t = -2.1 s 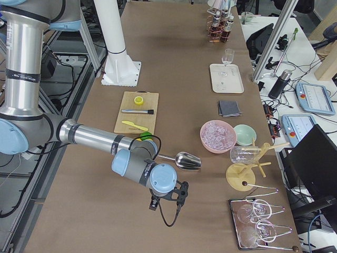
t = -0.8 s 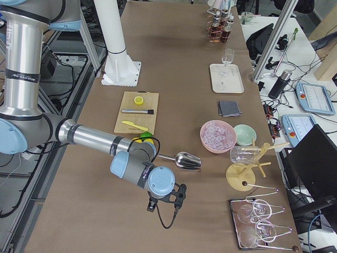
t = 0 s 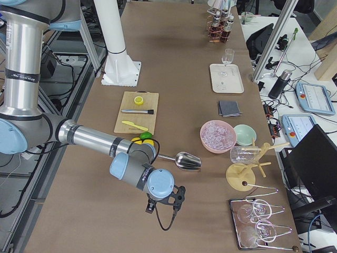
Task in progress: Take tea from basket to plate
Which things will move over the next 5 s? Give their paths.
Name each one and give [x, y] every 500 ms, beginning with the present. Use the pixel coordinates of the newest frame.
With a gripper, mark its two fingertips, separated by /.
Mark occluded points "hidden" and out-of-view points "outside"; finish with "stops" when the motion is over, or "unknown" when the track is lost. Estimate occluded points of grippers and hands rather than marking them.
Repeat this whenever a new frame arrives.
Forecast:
robot's left gripper: [191, 1]/[192, 5] [191, 1]/[192, 5] [191, 1]/[192, 5] [191, 0]/[192, 5] [191, 0]/[192, 5] [191, 0]/[192, 4] [191, 0]/[192, 4] outside/[192, 4] outside/[198, 3] outside outside

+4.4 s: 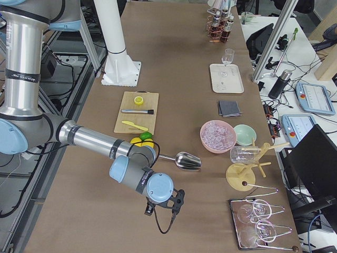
copper wire basket: [219, 28] [219, 28] [219, 28] [219, 28] [217, 26] [215, 23] [211, 19] [202, 19] [193, 29] [186, 39] [181, 48]
tea bottle with white cap: [227, 30] [227, 30] [227, 30] [227, 30] [225, 28] [223, 25] [219, 21] [211, 20] [202, 29] [195, 39] [190, 48]
tea bottle with white cap: [215, 25] [215, 25] [215, 25] [215, 25] [213, 23] [211, 19] [206, 16] [197, 15] [189, 24] [182, 33] [176, 43]
tea bottle with white cap: [223, 22] [223, 22] [223, 22] [223, 22] [221, 19] [218, 16] [214, 12] [206, 11] [199, 20] [192, 28] [187, 37]
robot's left gripper: outside outside outside outside/[218, 1] outside/[219, 1] outside outside outside outside [192, 4]/[189, 4] [186, 14]/[182, 14]

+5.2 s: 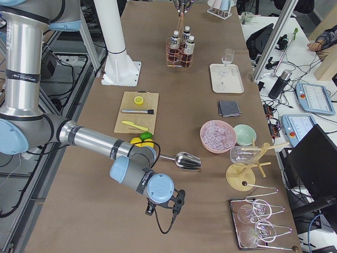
copper wire basket: [179, 52] [174, 59] [170, 66] [172, 69] [173, 71] stops
tea bottle with white cap: [188, 53] [184, 61] [181, 68] [182, 71] [183, 73] [181, 73] stops
tea bottle with white cap: [174, 47] [169, 55] [165, 62] [167, 65] [167, 68] stops
tea bottle with white cap: [185, 41] [179, 48] [175, 54] [176, 56] [177, 58] stops
robot's left gripper: [183, 19]/[180, 19] [178, 24]/[175, 24] [175, 35]/[172, 35] [176, 38]/[173, 38] [176, 42]/[173, 42] stops
robot's right gripper: [158, 187]/[151, 206] [159, 186]/[152, 206] [164, 180]/[157, 200] [176, 156]/[168, 174] [188, 124]/[179, 138] [193, 97]/[184, 107] [195, 76]/[185, 83] [188, 63]/[178, 69] [181, 60]/[173, 66] [184, 60]/[175, 65] [187, 61]/[178, 66]

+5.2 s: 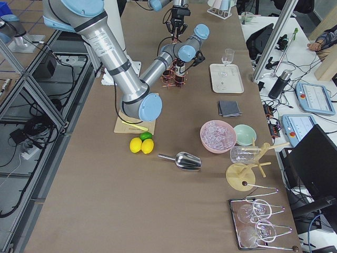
copper wire basket: [173, 72] [174, 72] [174, 71] [176, 66] [181, 57] [186, 47] [191, 37] [198, 29] [204, 24] [209, 22] [213, 21]
tea bottle with white cap: [180, 73] [188, 67] [197, 60] [215, 64] [221, 67] [223, 69] [225, 71] [225, 72] [225, 73] stops
tea bottle with white cap: [167, 69] [167, 68] [168, 68] [170, 62] [175, 53] [181, 43] [187, 33] [194, 26] [200, 20] [204, 20] [209, 19]
tea bottle with white cap: [176, 59] [177, 59] [178, 59] [180, 54] [185, 46] [191, 38] [197, 29] [203, 23] [209, 18] [212, 17] [216, 17]
robot's left gripper: [176, 43]/[173, 43] [176, 43]/[173, 42] [176, 42]/[173, 42] [178, 35]/[175, 34] [187, 23]/[184, 23] [193, 12]/[190, 11] [196, 5]/[193, 5] outside outside outside outside
robot's right gripper: [185, 61]/[178, 65] [186, 58]/[182, 60] [200, 48]/[196, 50] [219, 54]/[216, 57] [228, 63]/[226, 67] [227, 67]/[227, 72] [227, 64]/[227, 68] [229, 62]/[229, 66] [229, 63]/[229, 67] [228, 65]/[229, 69] [228, 61]/[229, 69]

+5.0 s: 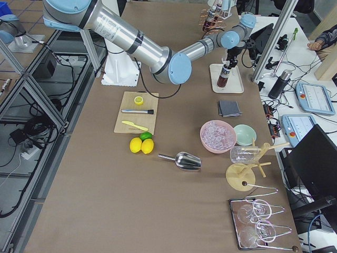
copper wire basket: [213, 21] [215, 25] [218, 29] [220, 32] stops
tea bottle with white cap: [209, 19] [211, 23] [214, 26] [215, 28] stops
tea bottle with white cap: [216, 16] [218, 19] [221, 23] [223, 25] stops
robot's left gripper: outside outside [223, 1]/[220, 1] outside/[218, 1] outside outside outside outside outside outside/[200, 0] outside/[199, 2]
robot's right gripper: [228, 61]/[229, 69] [222, 60]/[224, 71] [207, 84]/[209, 97] [184, 129]/[186, 144] [176, 153]/[176, 170] [177, 154]/[177, 171] [177, 153]/[177, 170] [177, 153]/[178, 170] [176, 154]/[176, 171] [174, 157]/[174, 175] [174, 158]/[173, 175]

